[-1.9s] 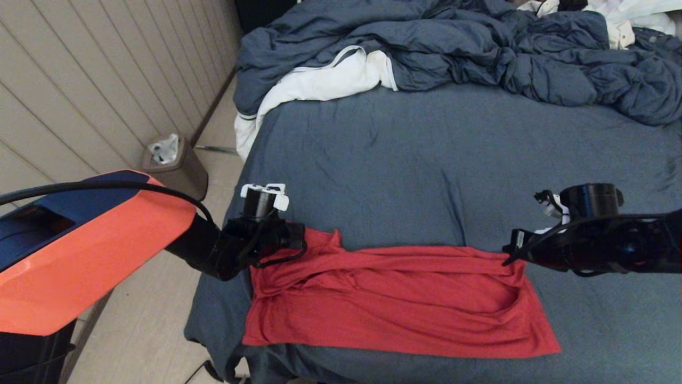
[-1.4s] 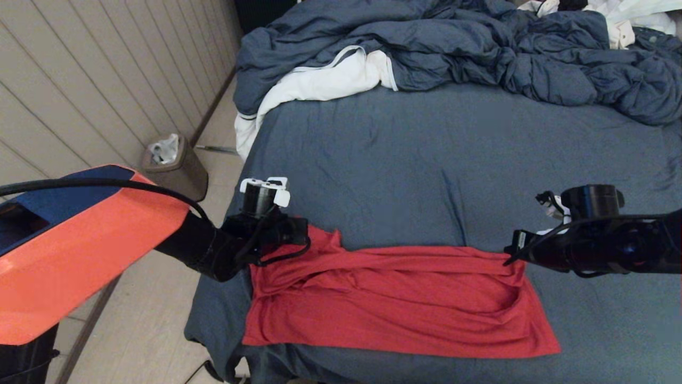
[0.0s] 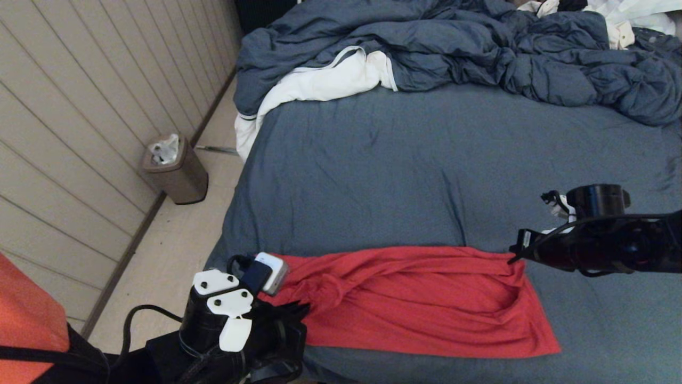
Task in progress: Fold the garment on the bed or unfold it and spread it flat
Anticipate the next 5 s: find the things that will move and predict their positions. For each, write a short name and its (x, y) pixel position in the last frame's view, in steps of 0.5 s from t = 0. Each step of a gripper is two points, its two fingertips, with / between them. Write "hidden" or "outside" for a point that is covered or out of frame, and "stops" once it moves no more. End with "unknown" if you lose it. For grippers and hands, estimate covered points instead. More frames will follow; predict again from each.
robot's left gripper: (307, 307)/(308, 308) (310, 324)/(316, 328) (295, 309)/(329, 330) (273, 278)/(315, 290) (244, 268)/(285, 261) (226, 267)/(264, 252) (226, 284)/(266, 273) (219, 292)/(261, 284) (216, 275)/(237, 270) (224, 270)/(225, 270) (224, 271)/(225, 271)
robot's right gripper: (511, 253)/(512, 253) (509, 253)/(510, 253) (509, 253)/(510, 254) (511, 253)/(512, 253) (517, 268)/(518, 268) (504, 276)/(505, 276) (499, 281)/(501, 282) (497, 284)/(499, 284) (499, 274)/(501, 275) (525, 282)/(527, 282) (526, 301)/(551, 301)

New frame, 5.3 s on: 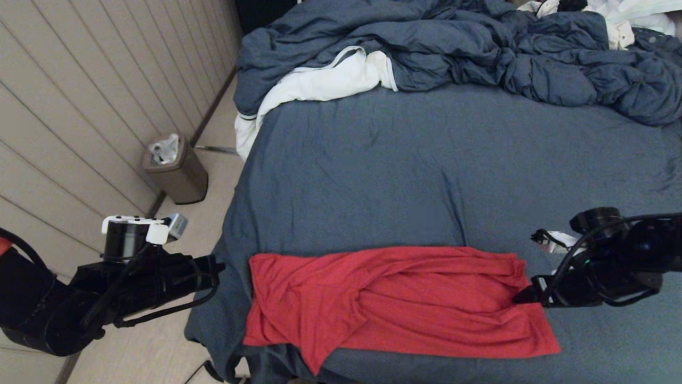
red T-shirt: (401, 303) (401, 303) (401, 303) (401, 303) (409, 303) (451, 301) (503, 298) (511, 296) (501, 295) (473, 304) (466, 305)
robot's right gripper: (514, 306)/(548, 305) (497, 308)/(536, 304) (495, 312)/(527, 308) (508, 310)/(510, 310) (517, 299)/(520, 299) (579, 283)/(582, 283) (654, 279)/(657, 279) (656, 270)/(659, 271) (539, 246)/(542, 246) (482, 280)/(484, 279) (453, 292)/(456, 291)

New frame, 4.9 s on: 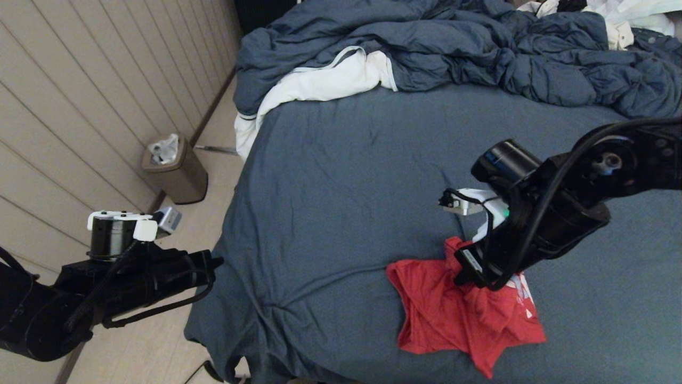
red T-shirt: (467, 305) (465, 305) (463, 306) (458, 307) (453, 308) (453, 308) (453, 308) (450, 305) (445, 299) stops
robot's left gripper: (222, 263)/(223, 263) (223, 263)/(224, 262) (224, 264)/(225, 264) (225, 266)/(226, 266) (230, 270)/(230, 269) stops
robot's right gripper: (461, 289)/(463, 288) (434, 299)/(437, 297) (415, 317)/(428, 305) (409, 315)/(440, 291) (462, 291)/(463, 291) (473, 310)/(475, 310) (457, 301)/(458, 301) (429, 269)/(430, 268) (418, 238)/(420, 237) (436, 251)/(437, 251) (495, 267)/(497, 267)

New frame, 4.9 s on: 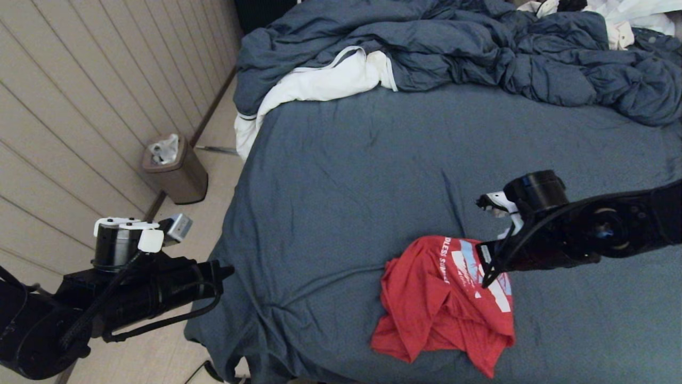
red T-shirt: (445, 301) (445, 301) (445, 301) (444, 301) (446, 302) (458, 303) (470, 304) stops
robot's left gripper: (232, 272)/(233, 272) (235, 274)/(235, 274) (235, 275)/(236, 275) (253, 273)/(254, 273) (279, 267)/(280, 267) (290, 263)/(290, 263) (289, 266)/(290, 266) (288, 270)/(289, 269) (278, 262)/(279, 261) (196, 272)/(197, 272) outside
robot's right gripper: (487, 264)/(488, 263) (507, 285)/(535, 281) (488, 300)/(528, 294) (479, 308)/(522, 302) (496, 300)/(521, 297) (518, 300)/(519, 300) (548, 304)/(549, 303) (539, 304)/(556, 303) (538, 292)/(574, 290) (633, 318)/(635, 317) outside

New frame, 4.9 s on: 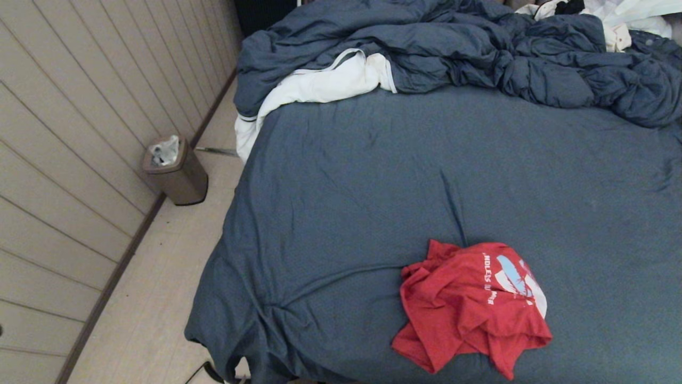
robot's left gripper: outside outside outside outside outside outside outside outside (6, 360)/(8, 361) (171, 284)/(173, 284) (215, 289)/(216, 289)
robot's right gripper: outside outside outside outside outside outside outside outside outside (517, 301)/(519, 300) (437, 324)/(457, 314)

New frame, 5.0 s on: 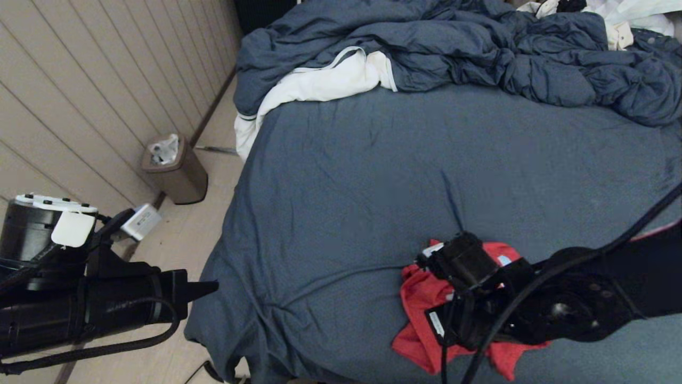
red T-shirt: (473, 304) (473, 304) (473, 304) (472, 304) (462, 298) (424, 274) (375, 244) (336, 201) (389, 172) (432, 173) (447, 197)
robot's left gripper: (215, 289)/(216, 289) (209, 293)/(210, 293) (210, 295)/(211, 295) (210, 296)/(211, 296) (210, 295)/(211, 295) (210, 293)/(211, 293) (212, 275)/(213, 275) stops
robot's right gripper: (437, 324)/(457, 314) (413, 313)/(449, 295) (407, 313)/(442, 295) (423, 296)/(425, 296) (421, 262)/(423, 261) (366, 226)/(368, 226) (317, 160)/(320, 159) (296, 81)/(300, 81) outside (532, 24)/(534, 25) (559, 87)/(561, 87)

